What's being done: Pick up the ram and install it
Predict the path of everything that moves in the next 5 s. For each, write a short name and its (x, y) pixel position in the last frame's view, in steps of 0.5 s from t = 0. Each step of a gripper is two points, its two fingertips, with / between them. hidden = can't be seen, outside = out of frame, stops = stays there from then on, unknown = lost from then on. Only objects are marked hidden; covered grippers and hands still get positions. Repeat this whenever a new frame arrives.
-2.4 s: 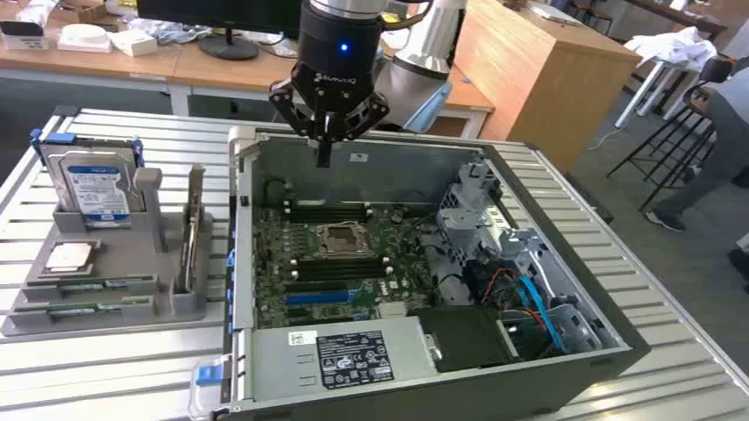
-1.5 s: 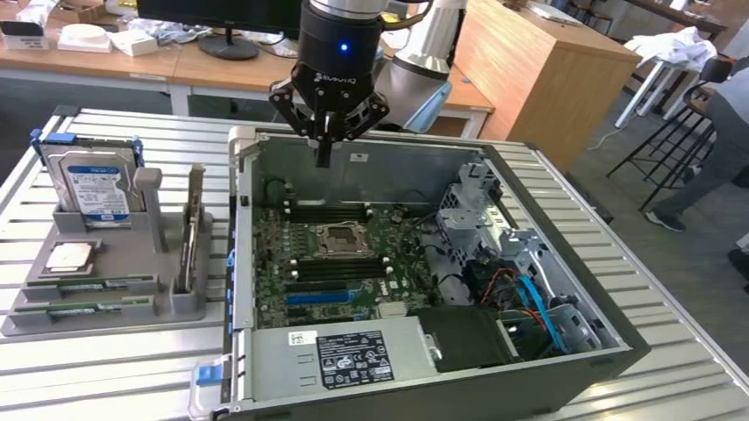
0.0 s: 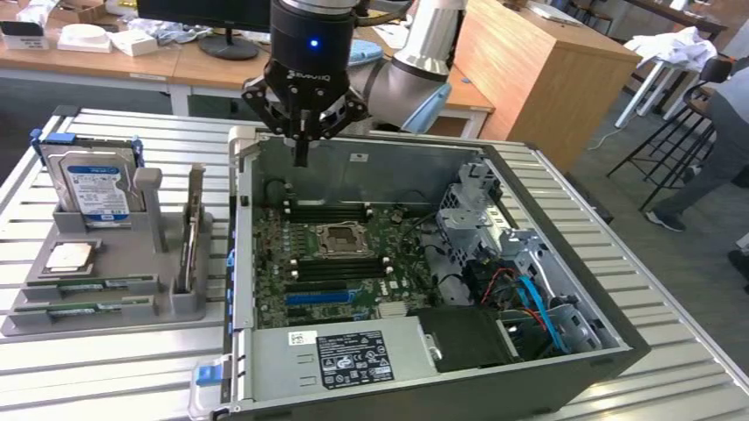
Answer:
gripper: (301, 162)/(300, 162) (287, 161)/(287, 161) (275, 161)/(275, 161) (264, 161)/(264, 161) (251, 160)/(251, 160) (236, 160)/(236, 160) (221, 160)/(221, 160) (207, 159)/(207, 159) (192, 159)/(192, 159) (177, 159)/(177, 159) (163, 158)/(163, 158)

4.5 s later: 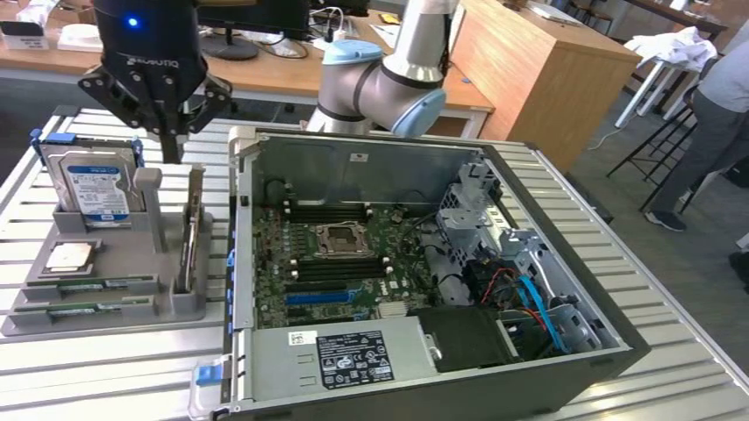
gripper: (177, 159)/(177, 159) (163, 158)/(163, 158) (149, 158)/(149, 158) (135, 157)/(135, 157) (121, 157)/(120, 157) (106, 157)/(106, 157) (92, 156)/(92, 156) (81, 156)/(81, 156) (79, 156)/(79, 156) (72, 156)/(72, 156) (62, 156)/(61, 156)

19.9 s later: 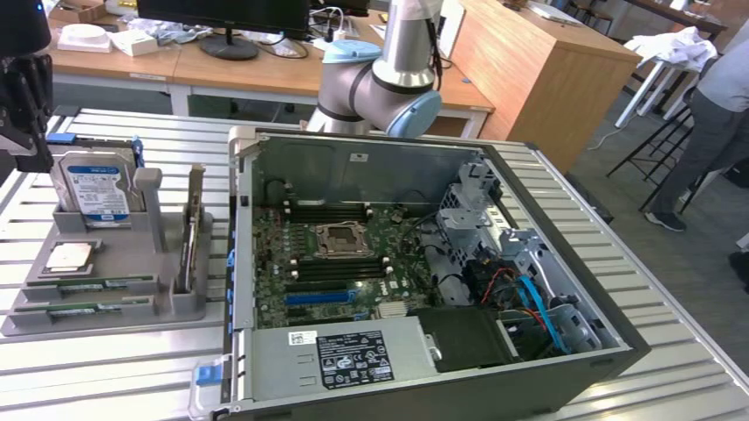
gripper: (38, 168)/(38, 169) (39, 166)/(37, 171) (42, 161)/(34, 176) (43, 160)/(33, 177) (43, 158)/(32, 179) (44, 158)/(32, 179) (45, 162)/(34, 184) (48, 169)/(37, 191) (51, 176)/(40, 198) (54, 183)/(43, 205) (56, 189)/(46, 211)

